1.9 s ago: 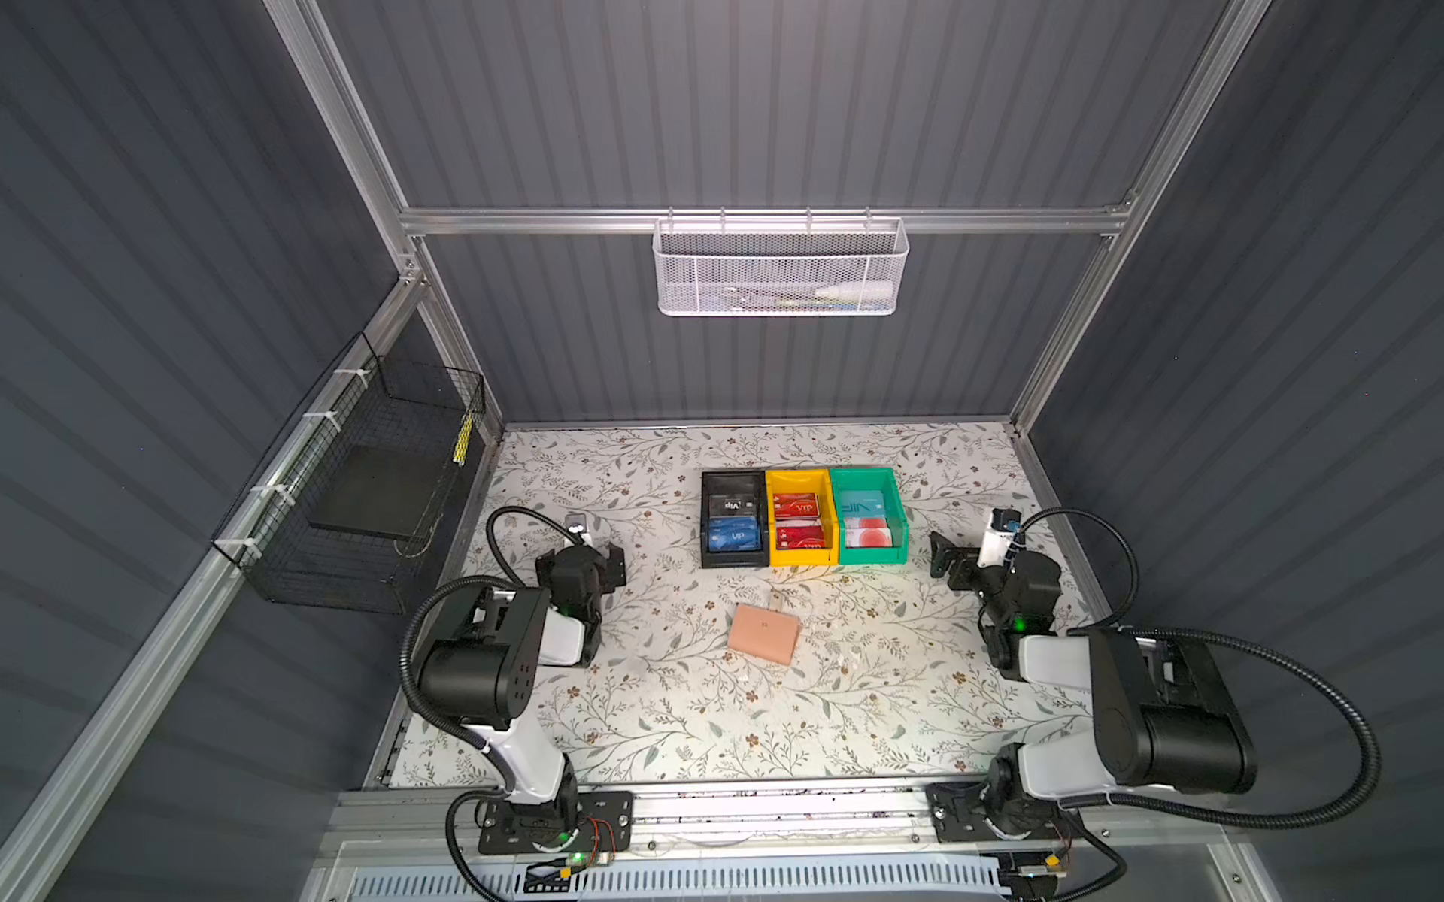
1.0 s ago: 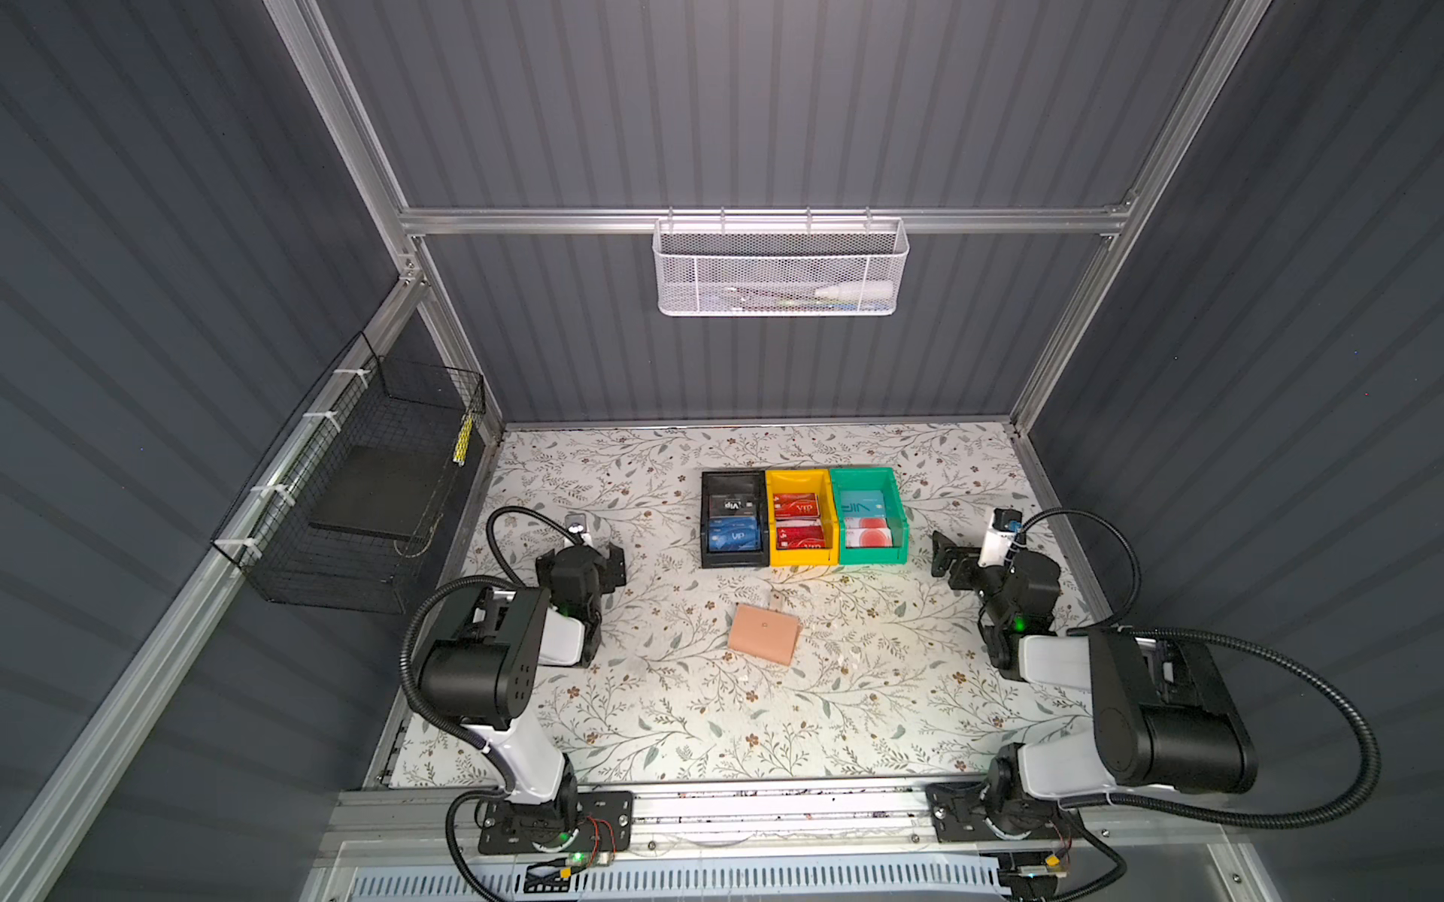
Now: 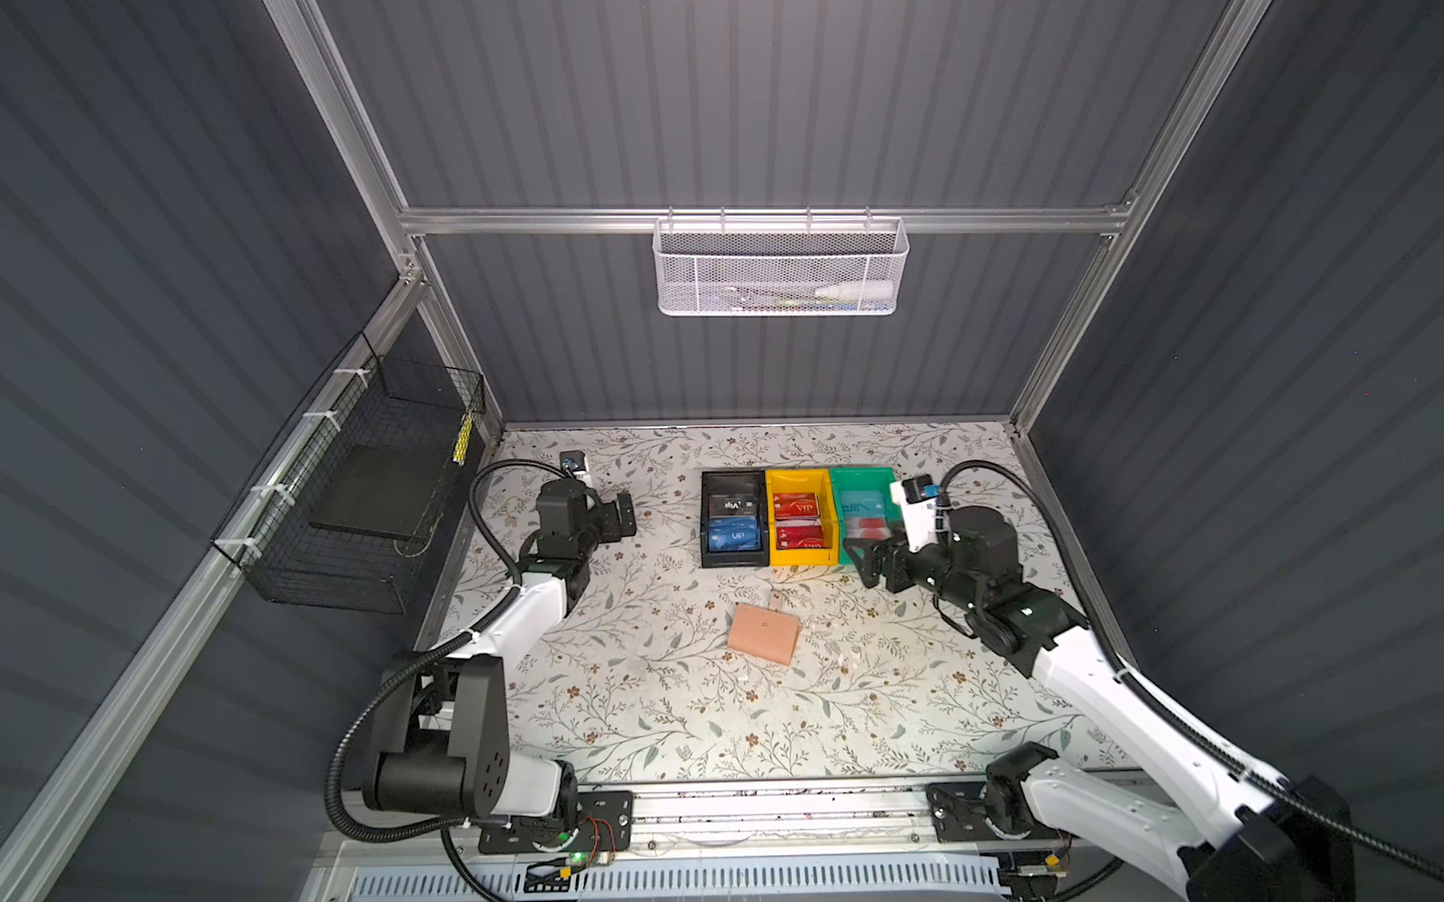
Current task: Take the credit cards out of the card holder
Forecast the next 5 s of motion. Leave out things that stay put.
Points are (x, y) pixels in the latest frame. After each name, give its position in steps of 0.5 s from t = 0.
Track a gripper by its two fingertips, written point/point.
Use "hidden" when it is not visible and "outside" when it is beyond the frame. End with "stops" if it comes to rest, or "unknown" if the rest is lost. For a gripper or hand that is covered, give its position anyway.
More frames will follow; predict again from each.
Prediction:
pink card holder: (763, 634) (763, 634) (763, 634) (763, 634) (760, 634) (745, 635) (724, 639) (721, 642) (723, 645) (745, 639) (781, 607)
blue credit card: hidden hidden hidden hidden hidden hidden hidden (722, 634) (724, 636) hidden (794, 611)
robot's left gripper: (575, 503)/(629, 498) (636, 594)/(682, 583) (644, 629)/(684, 612) (643, 638)/(685, 618) (644, 640)/(687, 620) (634, 636)/(678, 614) (630, 642)/(675, 618) (625, 650)/(671, 624) (611, 650)/(656, 621) (607, 637)/(653, 612) (616, 631)/(661, 607)
robot's right gripper: (846, 543)/(890, 527) (789, 630)/(820, 612) (774, 639)/(802, 625) (774, 640)/(803, 626) (768, 645)/(797, 631) (754, 644)/(778, 631) (736, 647)/(754, 634) (726, 646)/(737, 636) (733, 647)/(734, 647) (761, 628)/(762, 627) (781, 603)/(782, 603)

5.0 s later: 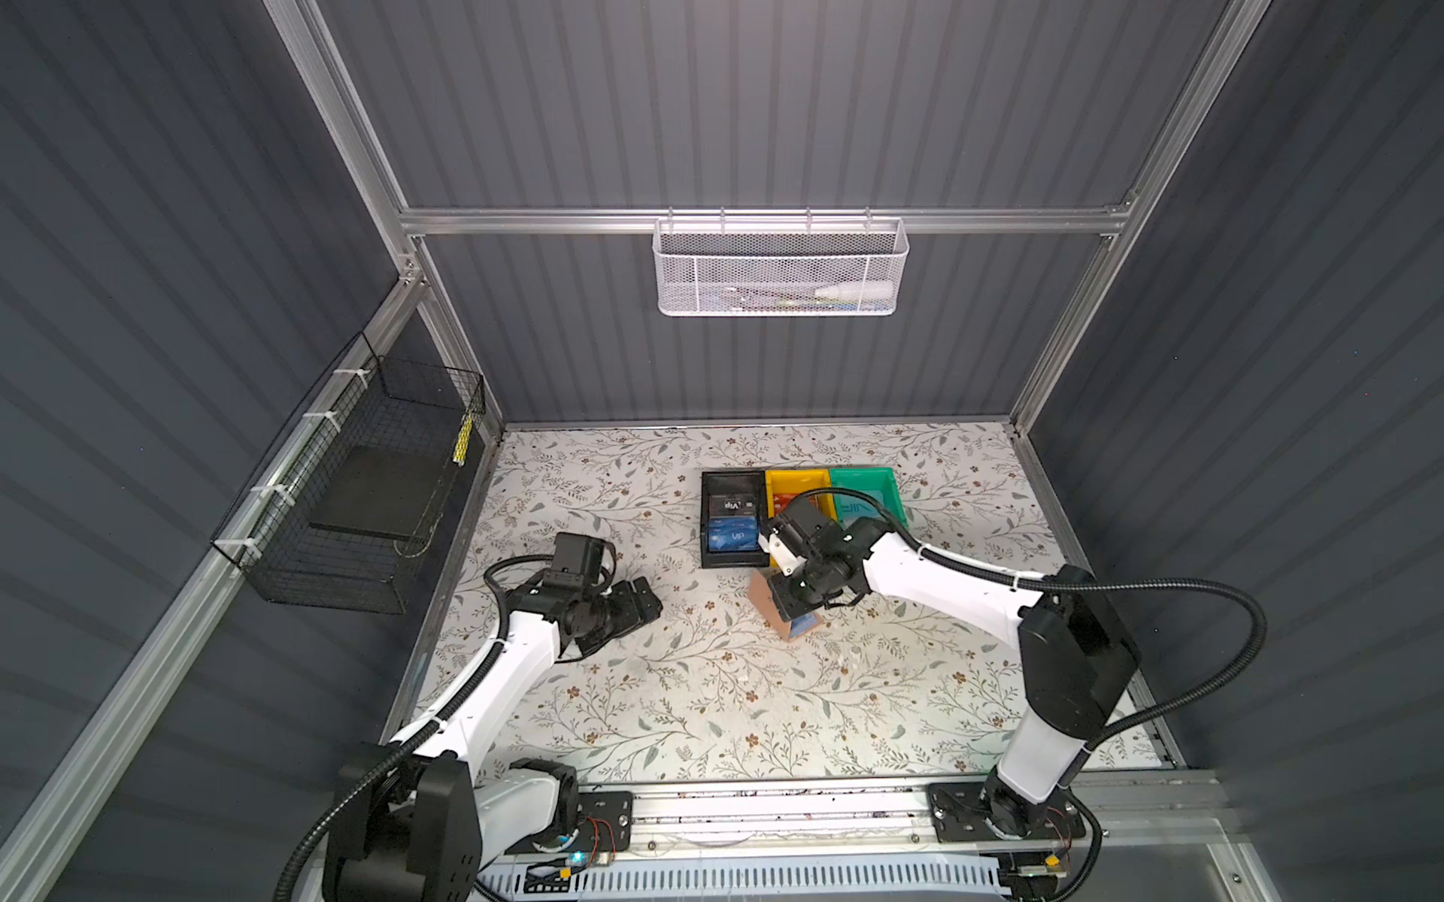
pink card holder: (781, 607) (770, 613) (759, 621) (747, 627) stops
blue credit card: (794, 611) hidden hidden (759, 629) stops
robot's left gripper: (616, 631)/(661, 607) (614, 631)/(659, 607) (609, 638)/(655, 613) (641, 618)/(674, 596) (671, 608)/(680, 598) (688, 596)/(688, 595) (694, 624)/(694, 623) (697, 635)/(697, 635) (697, 632)/(698, 632) (706, 609)/(708, 605) (730, 609)/(732, 606)
robot's right gripper: (781, 603)/(782, 603) (741, 628)/(765, 613) (714, 647)/(738, 630) (706, 654)/(722, 645) (719, 650)/(728, 646) (718, 652)/(724, 650) (722, 655)/(727, 654) (720, 634)/(725, 633) (771, 609)/(776, 609) (770, 620)/(775, 619) (769, 622)/(774, 621)

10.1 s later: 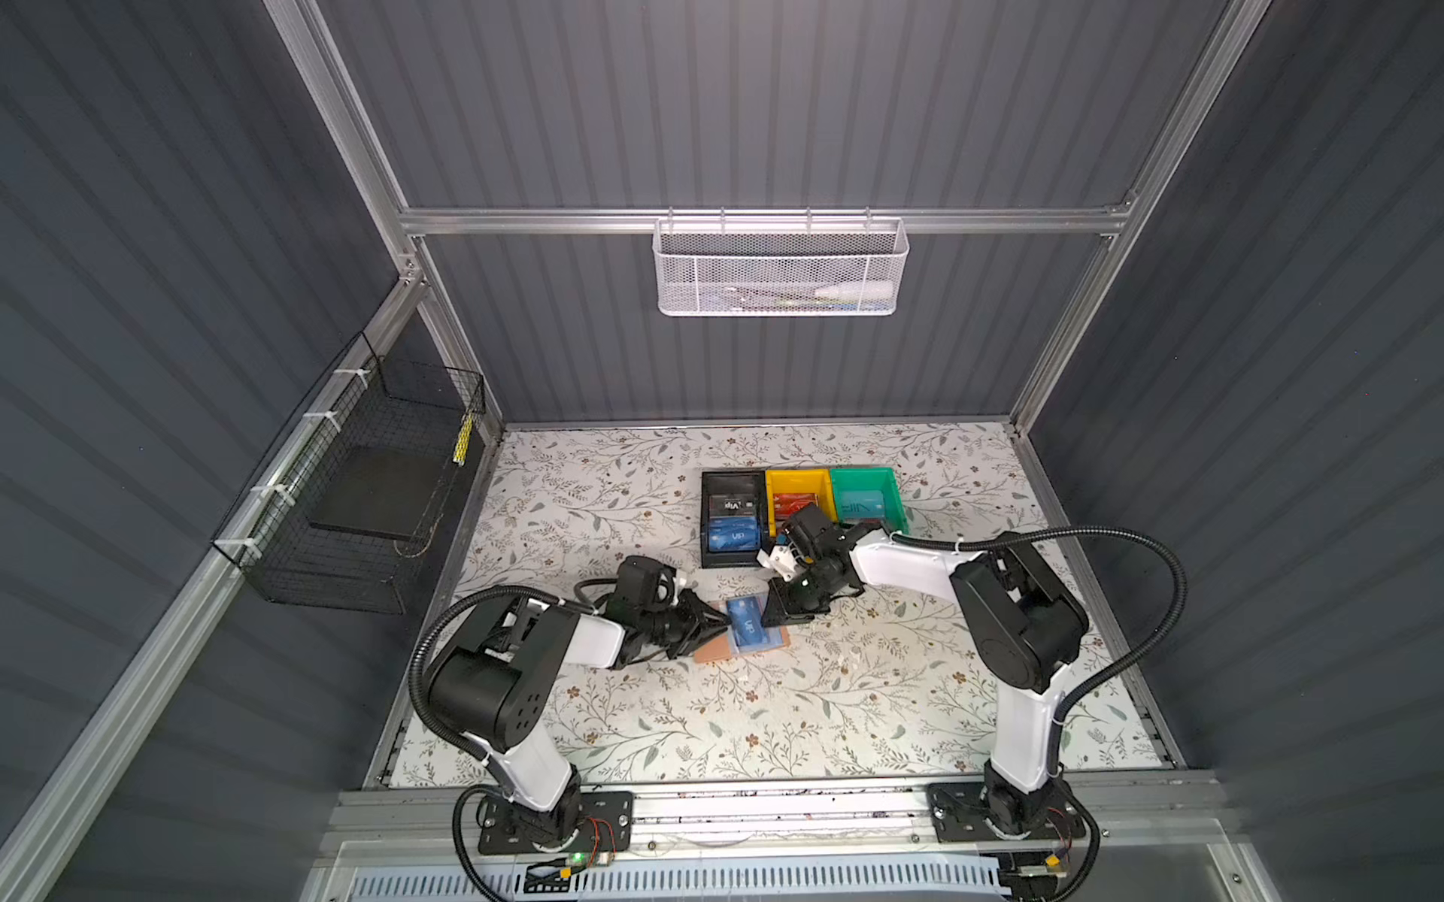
blue credit card: (747, 622) (747, 622) (747, 622) (747, 622) (740, 624) (711, 635) (694, 636) (679, 618) (712, 600) (743, 586) (742, 579)
robot's left gripper: (727, 627)/(731, 621) (728, 626)/(732, 621) (730, 624)/(732, 620) (733, 620)/(733, 620) (725, 622)/(725, 622) (698, 634)/(698, 634) (685, 639)/(685, 639) (662, 610)/(662, 610) (697, 584)/(697, 584) (730, 578)/(730, 578) (728, 575)/(728, 575)
robot's right gripper: (763, 625)/(769, 624) (762, 625)/(768, 625) (762, 626)/(768, 625) (762, 626)/(768, 626) (761, 627)/(767, 626) (760, 627)/(767, 626) (758, 627)/(765, 626) (764, 633)/(775, 631) (752, 590)/(779, 586) (739, 581)/(758, 583) (741, 581)/(750, 582)

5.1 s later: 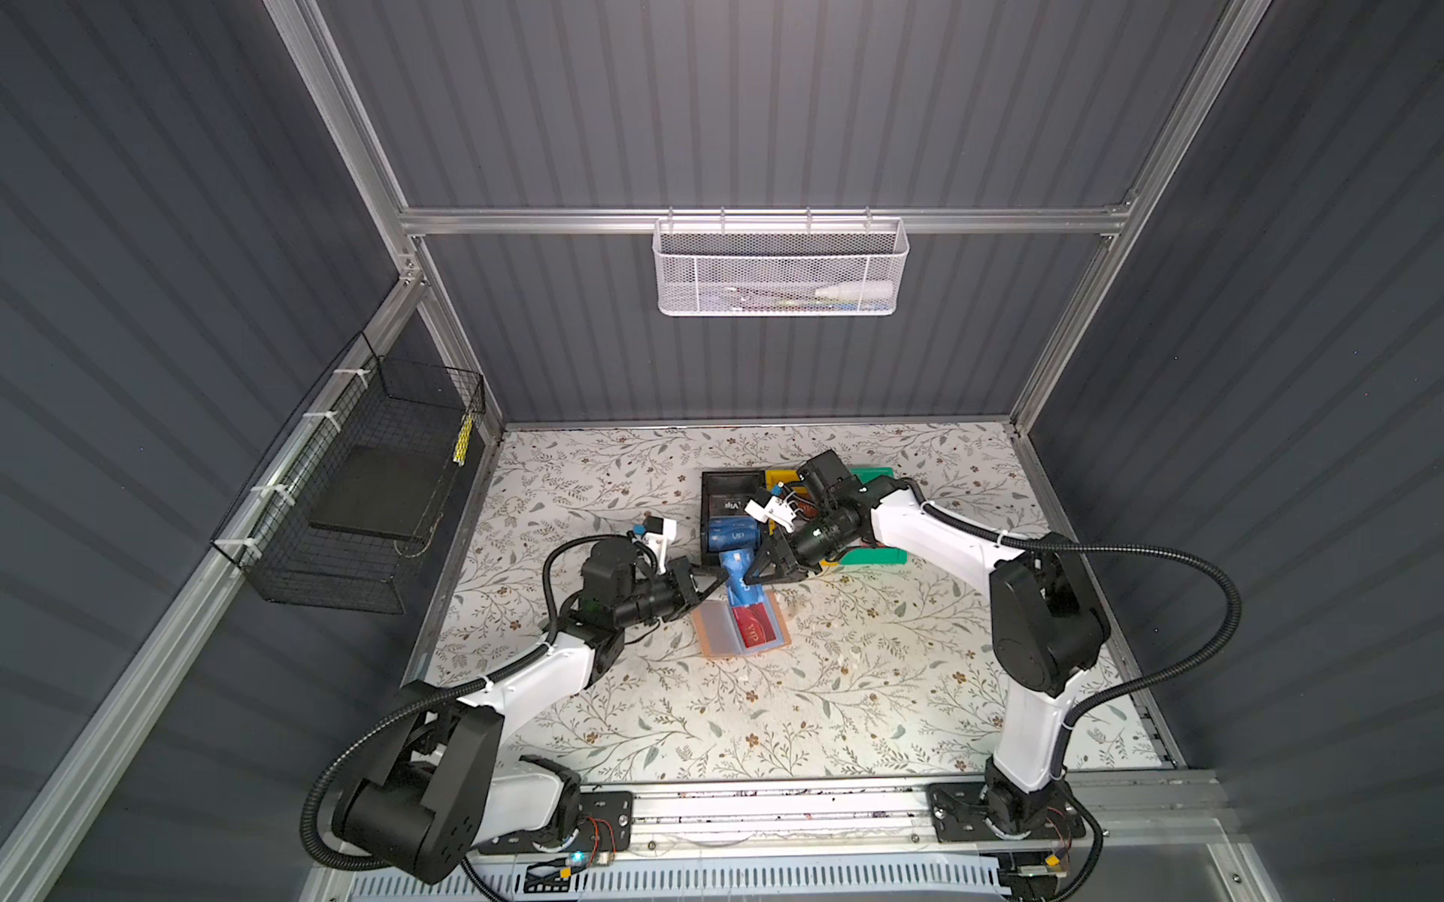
blue credit card: (740, 577) (740, 589) (759, 572) (783, 551) (772, 530) (750, 534) (737, 535) stops
robot's left gripper: (727, 575)/(727, 575) (715, 599)/(729, 589) (710, 603)/(725, 593) (710, 608)/(725, 598) (710, 610)/(725, 600) (710, 615)/(726, 604) stops
robot's right gripper: (745, 582)/(749, 582) (747, 589)/(747, 589) (768, 574)/(768, 574) (795, 567)/(795, 566) (778, 533)/(778, 533) (758, 524)/(758, 524) (744, 526)/(744, 526) (743, 534)/(743, 534) (741, 546)/(741, 545) (740, 546)/(739, 536) (738, 527)/(738, 512)

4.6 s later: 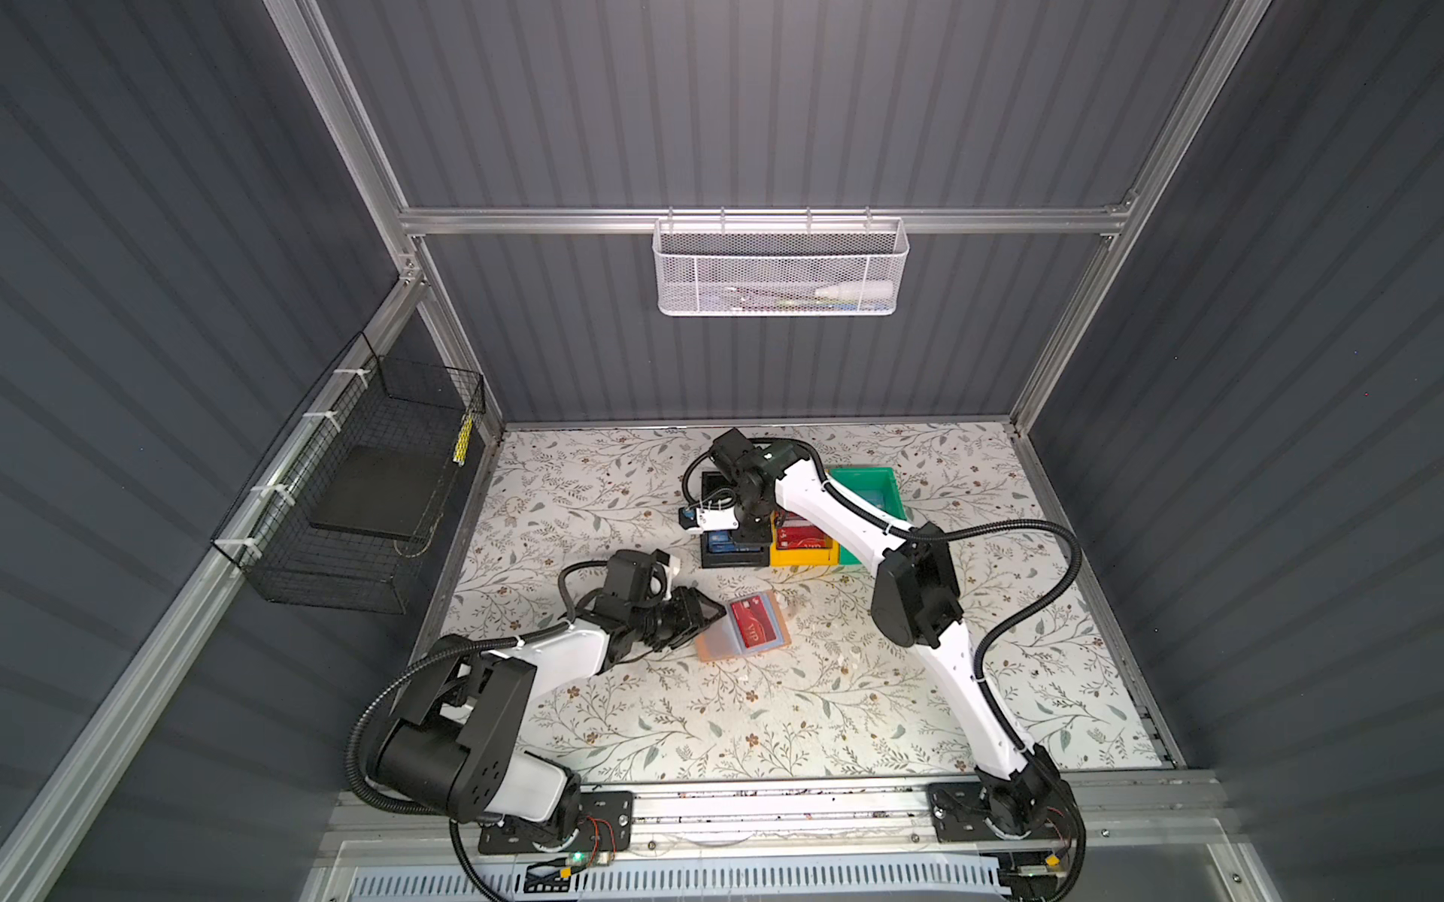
robot's right gripper: (739, 545)/(737, 532) (744, 526)/(745, 510) (761, 562)/(771, 546) (757, 617)/(763, 613) stops

